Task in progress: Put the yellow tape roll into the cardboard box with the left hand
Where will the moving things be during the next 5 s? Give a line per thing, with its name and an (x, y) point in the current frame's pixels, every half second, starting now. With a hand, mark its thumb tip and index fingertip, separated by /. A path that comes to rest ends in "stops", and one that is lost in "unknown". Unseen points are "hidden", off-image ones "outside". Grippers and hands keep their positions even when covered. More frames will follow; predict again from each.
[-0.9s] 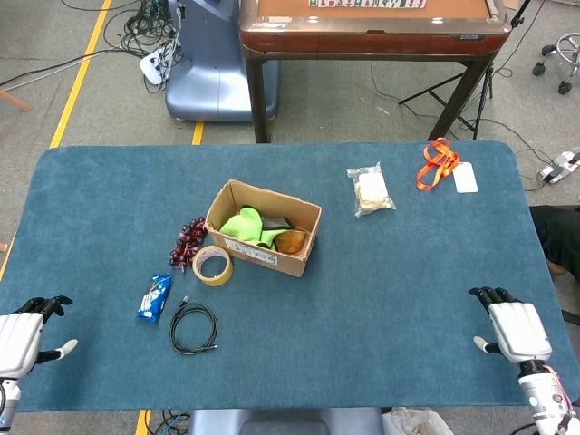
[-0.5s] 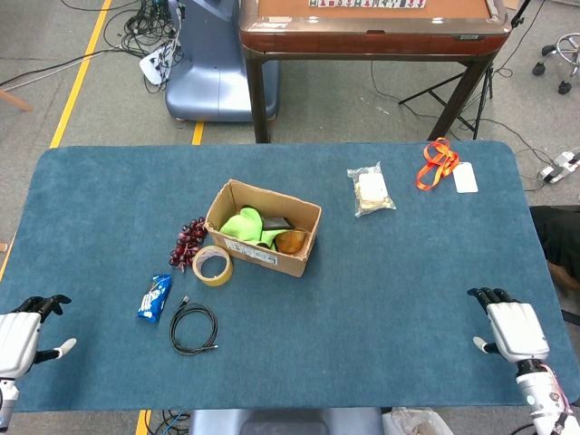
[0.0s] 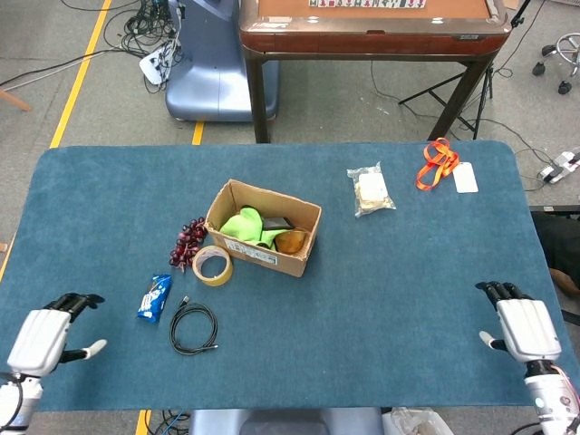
yellow tape roll: (213, 266) (213, 266) (213, 266) (213, 266) (213, 266) (213, 266) (213, 266) (211, 269) (210, 267) (203, 259) (182, 240)
left robot hand: (106, 342)/(104, 300) (155, 337)/(159, 297) (183, 324)/(190, 293) (201, 310)/(209, 281) (203, 300)/(211, 273) (204, 296)/(210, 271) (202, 290)/(204, 274) (200, 286)/(202, 274) (200, 285)/(200, 274) (194, 279)/(195, 269) (173, 263)/(173, 251)
right robot hand: (480, 333)/(476, 285) (488, 328)/(486, 280) (491, 327)/(489, 278) (493, 325)/(492, 276) (494, 324)/(494, 276) (495, 324)/(495, 276) (495, 324)/(495, 276) (494, 324)/(494, 277) stops

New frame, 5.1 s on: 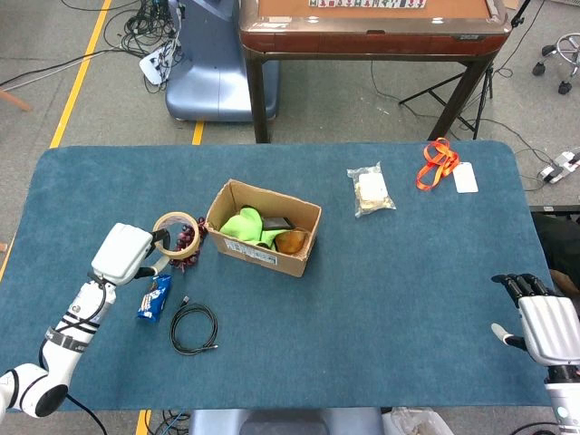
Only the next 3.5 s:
yellow tape roll: (176, 236) (196, 226) (224, 228) (238, 230) (243, 227) (242, 216) stops
left robot hand: (168, 258)/(167, 247) (186, 248)/(186, 237) (212, 251)/(214, 239) (227, 251)/(235, 230) (228, 248)/(241, 221) (201, 263)/(212, 238) (140, 302)/(150, 275) (111, 330)/(118, 304)

